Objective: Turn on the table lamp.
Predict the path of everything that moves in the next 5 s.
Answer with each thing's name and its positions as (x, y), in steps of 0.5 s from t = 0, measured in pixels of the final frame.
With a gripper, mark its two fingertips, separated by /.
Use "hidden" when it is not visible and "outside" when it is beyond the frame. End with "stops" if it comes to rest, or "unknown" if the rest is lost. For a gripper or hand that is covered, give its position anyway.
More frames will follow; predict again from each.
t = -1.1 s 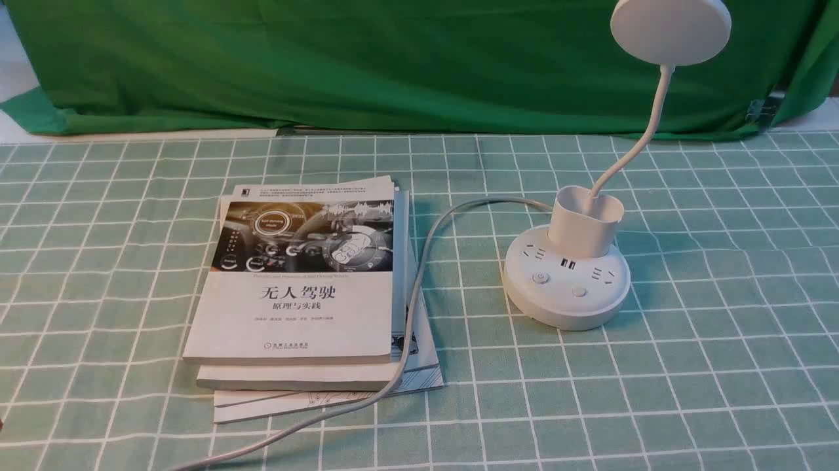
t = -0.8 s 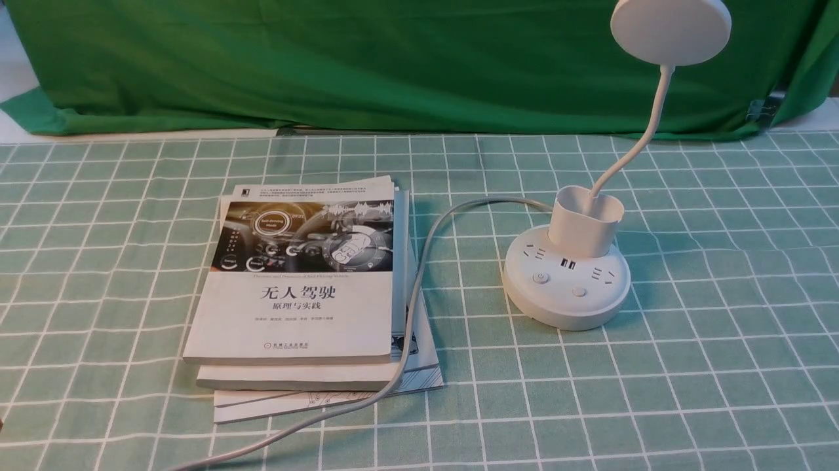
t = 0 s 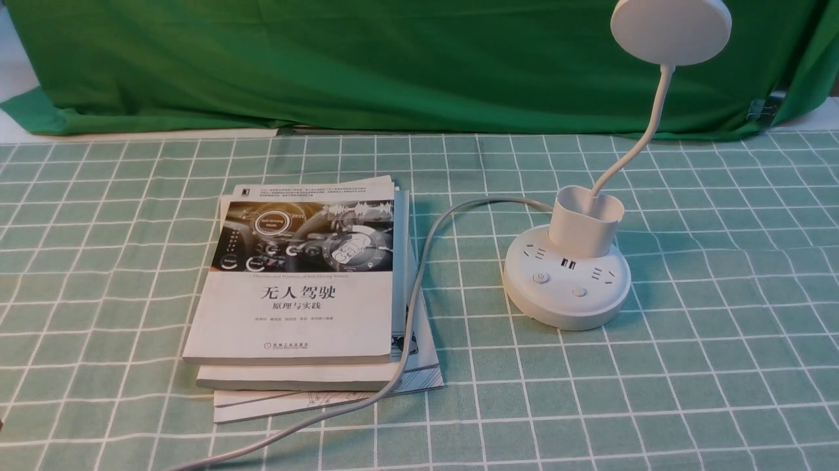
robot's right gripper: outside outside outside outside outside (656, 297)/(658, 295) (590, 284)/(592, 283) (580, 285)/(582, 284) stops

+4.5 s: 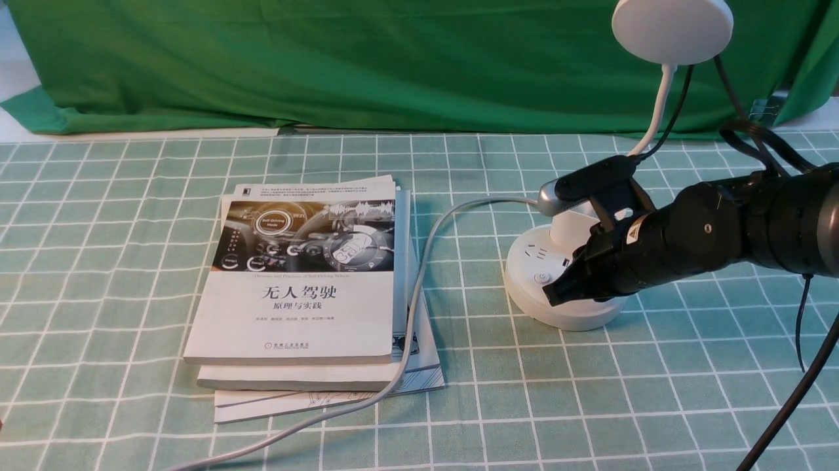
robot's right gripper: (574, 281)/(577, 280) (581, 280)/(584, 279) (586, 286)/(588, 285) (584, 294)/(587, 292) (641, 237)/(644, 235) (817, 304)/(825, 301) outside outside outside stops

